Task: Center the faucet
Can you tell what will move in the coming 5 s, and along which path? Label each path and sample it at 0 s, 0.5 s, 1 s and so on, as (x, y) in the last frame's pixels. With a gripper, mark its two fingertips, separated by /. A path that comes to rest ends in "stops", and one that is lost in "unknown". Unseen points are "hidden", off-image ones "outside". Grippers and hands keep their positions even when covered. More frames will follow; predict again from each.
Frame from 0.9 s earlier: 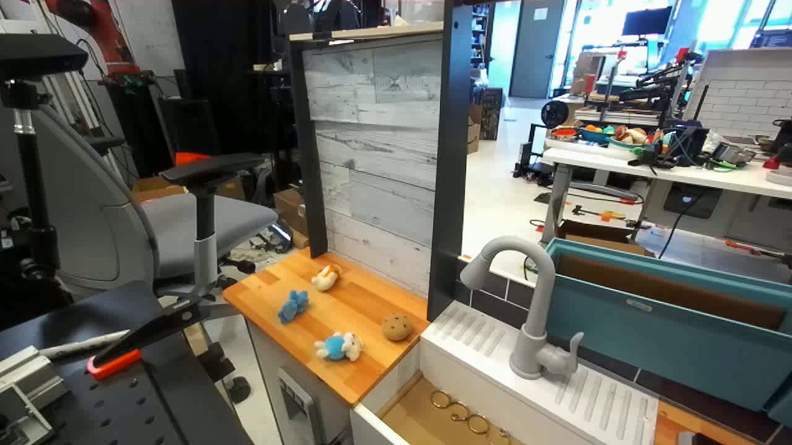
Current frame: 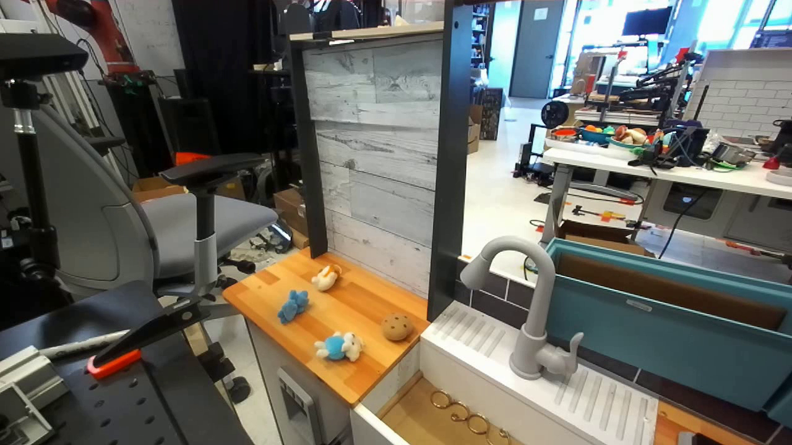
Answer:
black robot gripper: outside outside outside outside (429, 251)/(486, 279) (446, 259)/(495, 284) (458, 267)/(502, 293) (464, 273)/(506, 300) (470, 280)/(509, 307) (473, 290)/(510, 317) (497, 315)/(536, 344)

